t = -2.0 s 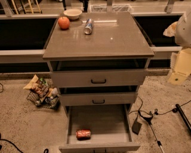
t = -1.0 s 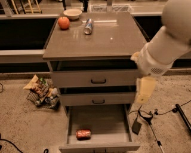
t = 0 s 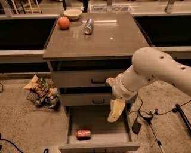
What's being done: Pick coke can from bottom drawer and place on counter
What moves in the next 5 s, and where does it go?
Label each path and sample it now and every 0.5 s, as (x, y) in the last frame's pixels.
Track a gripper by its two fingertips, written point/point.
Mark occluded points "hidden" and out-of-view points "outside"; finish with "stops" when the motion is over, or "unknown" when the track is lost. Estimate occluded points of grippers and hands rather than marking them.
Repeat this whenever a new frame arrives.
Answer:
robot gripper: (106, 81)/(110, 121) (104, 92)/(110, 128) (102, 100)/(108, 133) (100, 106)/(105, 137) (98, 109)/(104, 138) (98, 109)/(103, 138) (97, 112)/(103, 139) (93, 116)/(98, 140) (90, 118)/(93, 141) (88, 118)/(91, 141) (85, 119)/(88, 141)

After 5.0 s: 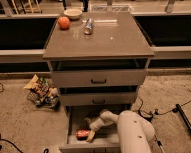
red coke can: (83, 134) (81, 132) (82, 130) (86, 130) (93, 132) (93, 132) (93, 130) (93, 129) (96, 125) (99, 121) (104, 112)
robot gripper: (85, 119)/(88, 141) (84, 123)/(85, 138) (85, 124)/(85, 135) (88, 124)/(89, 135) (95, 126)/(96, 138) (96, 126)/(97, 137) (96, 123)/(98, 136) (96, 121)/(98, 135) (99, 117)/(101, 131) (101, 112)/(104, 128) (106, 104)/(109, 120)

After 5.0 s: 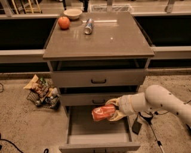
red coke can: (104, 112) (105, 106) (108, 95) (112, 77) (113, 69) (114, 53) (117, 44) (116, 40) (117, 32) (121, 26) (124, 24)
robot gripper: (106, 104)/(109, 120) (107, 98)/(110, 114) (111, 86)/(113, 103) (114, 68)/(117, 85) (115, 59)/(118, 77) (117, 44)/(119, 61) (120, 35)/(122, 53) (120, 32)/(121, 50) (122, 25)/(121, 42) (126, 21)/(123, 36) (129, 20)/(125, 34)

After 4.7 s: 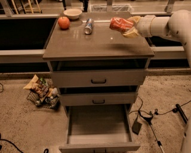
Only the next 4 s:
red coke can: (122, 25) (126, 24) (126, 24) (124, 26) (121, 29) (120, 31) (119, 32) (118, 32) (117, 33)
robot gripper: (127, 20)/(123, 35) (131, 20)/(126, 34) (131, 20)/(126, 34) (130, 22)/(123, 36) (127, 26)/(120, 38) (126, 28)/(119, 39) (125, 29)/(118, 39) (125, 29)/(118, 40) (125, 28)/(117, 41)

